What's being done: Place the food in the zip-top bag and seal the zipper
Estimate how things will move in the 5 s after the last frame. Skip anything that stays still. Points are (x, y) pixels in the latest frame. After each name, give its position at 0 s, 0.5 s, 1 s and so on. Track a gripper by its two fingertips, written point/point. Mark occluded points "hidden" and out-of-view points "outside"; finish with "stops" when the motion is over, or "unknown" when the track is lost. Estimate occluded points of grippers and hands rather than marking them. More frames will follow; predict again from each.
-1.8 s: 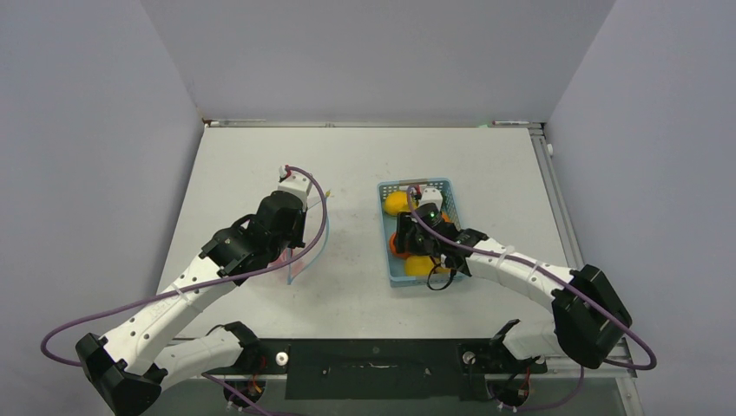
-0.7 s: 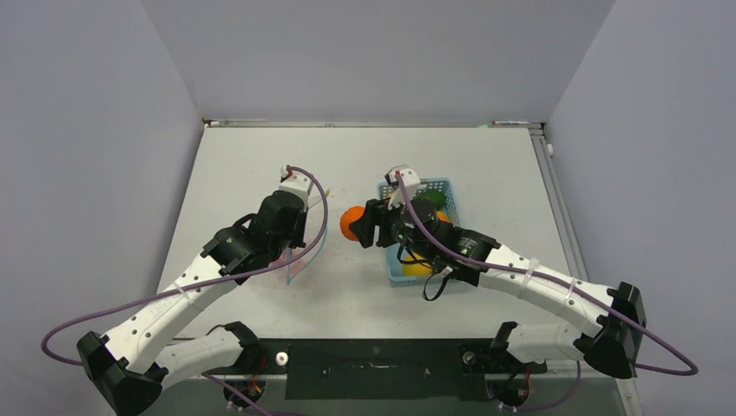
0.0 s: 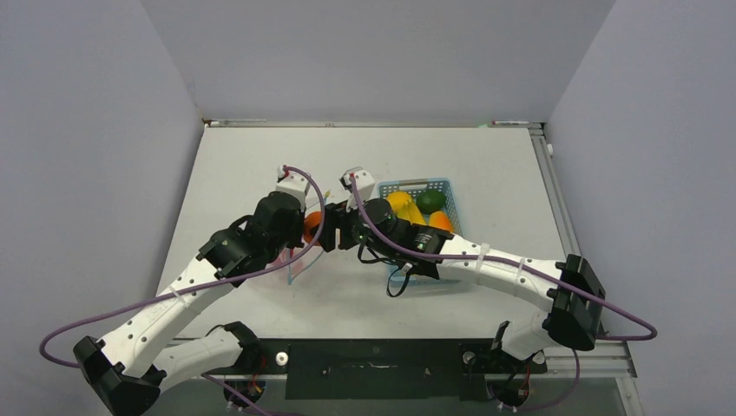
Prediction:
round orange: (319, 228) (315, 239) (311, 242) (299, 248) stops
yellow lemon: hidden hidden (419, 265) hidden (419, 265) (419, 265) (419, 265) (419, 265) (418, 265) (415, 262) (396, 242)
robot's right gripper: (313, 231)/(329, 223) (310, 240)/(327, 234) (301, 231)/(328, 224) (304, 228)/(334, 221) (338, 225)/(369, 218) (374, 234)/(407, 228) (395, 248)/(427, 243) (405, 253)/(433, 250) (404, 262)/(429, 258) (408, 260)/(427, 257) (387, 234)/(407, 231)

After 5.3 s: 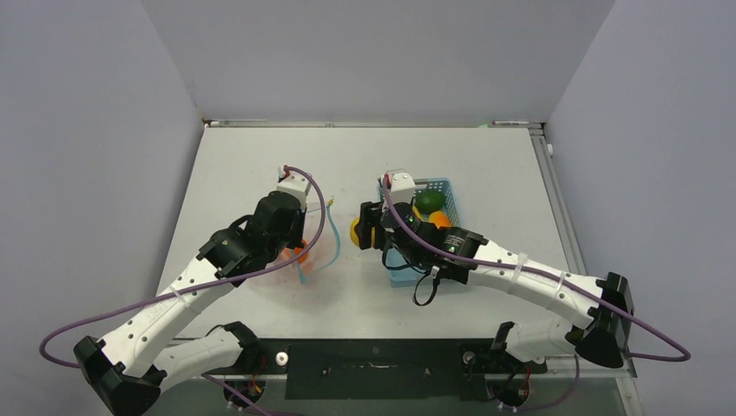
yellow lemon: (365, 232) (330, 243) (315, 254) stops
robot's right gripper: (358, 227)/(378, 223) (321, 238)/(340, 232) (303, 251)/(321, 244) (293, 256)/(318, 248) (303, 252)/(330, 243) (339, 244)/(368, 235) (391, 243)/(423, 238) (412, 247)/(445, 244) (426, 248)/(458, 247) (433, 255)/(461, 254) (435, 253)/(457, 252)

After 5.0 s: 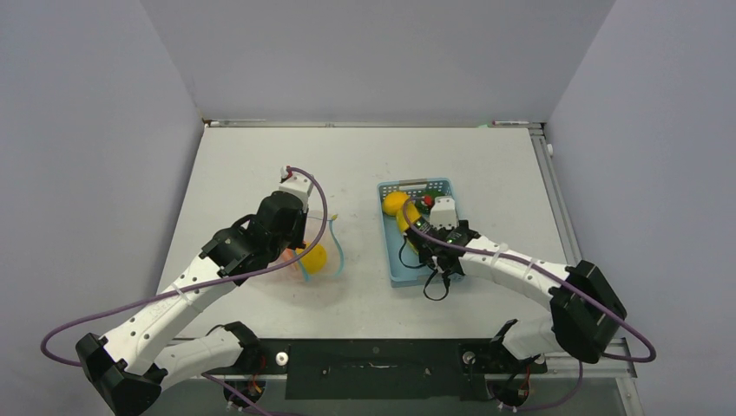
golden-brown bread piece: (439, 261) (416, 247) (371, 240) (331, 246) (320, 254) (309, 258) (295, 261) stops
robot's right gripper: (434, 251)/(457, 250) (403, 233)/(427, 231) (360, 230)/(383, 227) (318, 240)/(339, 235) (299, 245)/(318, 242) (288, 251)/(312, 248) (289, 251)/(317, 247) (299, 244)/(327, 240) (319, 247)/(346, 245) (325, 254)/(344, 254) (332, 254)/(332, 254)

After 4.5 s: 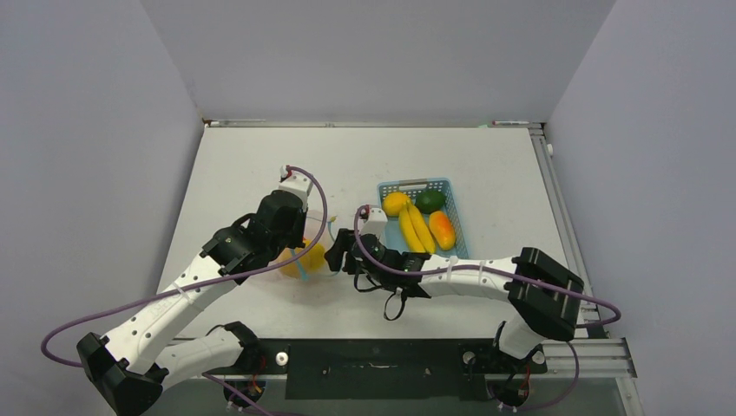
clear zip-top bag: (301, 249) (302, 249) (306, 246) (312, 240) (315, 232) (329, 244) (327, 241) (322, 237) (323, 243) (319, 239) (323, 244)
round orange: (299, 245) (301, 244) (310, 241) (322, 235) (331, 231) (343, 246) (340, 249) (332, 242) stops
yellow lemon: (312, 256) (314, 255) (320, 250) (326, 245) (319, 251) (335, 261) (334, 258) (324, 258) (331, 259) (324, 258) (333, 262)
golden-brown bread piece: (292, 262) (293, 262) (298, 260) (306, 256) (313, 257) (328, 277) (323, 272) (316, 260) (315, 263) (309, 259) (309, 264)
red apple: hidden hidden hidden (301, 236) (310, 234) (323, 247) (316, 241) (316, 229) (316, 233) (313, 227) (323, 229)
robot's left gripper: (300, 225)/(300, 225) (300, 225)/(300, 225) (296, 224)/(296, 224) (286, 220)/(286, 220) (281, 214)/(281, 214) (297, 242)/(297, 242) (299, 218)/(299, 218) (293, 226)/(293, 226) (296, 222)/(296, 222) (300, 229)/(300, 229) (307, 230)/(307, 230)
robot's right gripper: (326, 254)/(343, 254) (332, 254)/(332, 254) (339, 243)/(339, 243) (345, 232)/(345, 232) (342, 212)/(342, 212) (348, 233)/(349, 233) (342, 220)/(342, 220) (344, 225)/(344, 225) (345, 232)/(345, 232) (343, 229)/(343, 229) (345, 237)/(345, 237)

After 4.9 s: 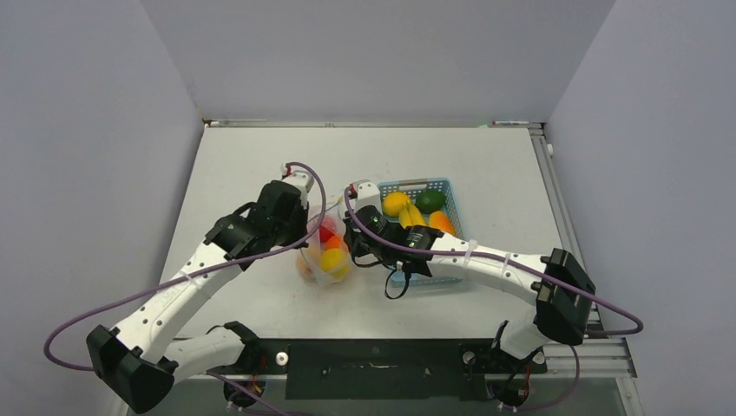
yellow lemon: (333, 262) (329, 260) (327, 261) (321, 265) stops
robot's left gripper: (307, 234)/(307, 234) (300, 216)/(300, 216) (303, 229)/(303, 229) stops
robot's right gripper: (344, 238)/(345, 238) (344, 227)/(345, 227) (344, 232)/(346, 231) (341, 223)/(360, 218) (381, 200)/(405, 197) (412, 208)/(438, 205) (425, 223)/(448, 219) (428, 230)/(450, 226) (431, 233)/(448, 229) (431, 228)/(448, 225) (411, 206)/(431, 204)

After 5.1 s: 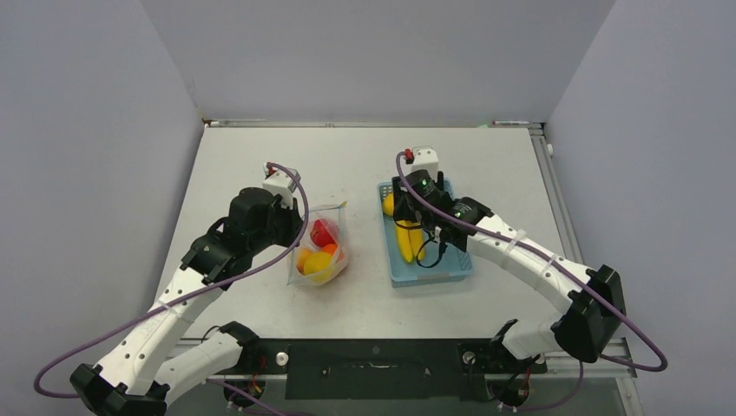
orange-yellow mango: hidden (357, 213) (324, 231) (319, 235) (325, 239) (328, 245) stops
red apple: (323, 232) (323, 232) (322, 232) (316, 232) (313, 235) (311, 240) (311, 238) stops
robot's right gripper: (401, 204)/(420, 201) (358, 211)/(376, 207) (314, 243)/(331, 236) (310, 243)/(328, 237) (313, 235)/(332, 229) (309, 239)/(339, 227) (308, 232)/(338, 219) (339, 207)/(371, 198) (398, 196)/(423, 195) (402, 203)/(423, 202) (397, 206)/(414, 203)

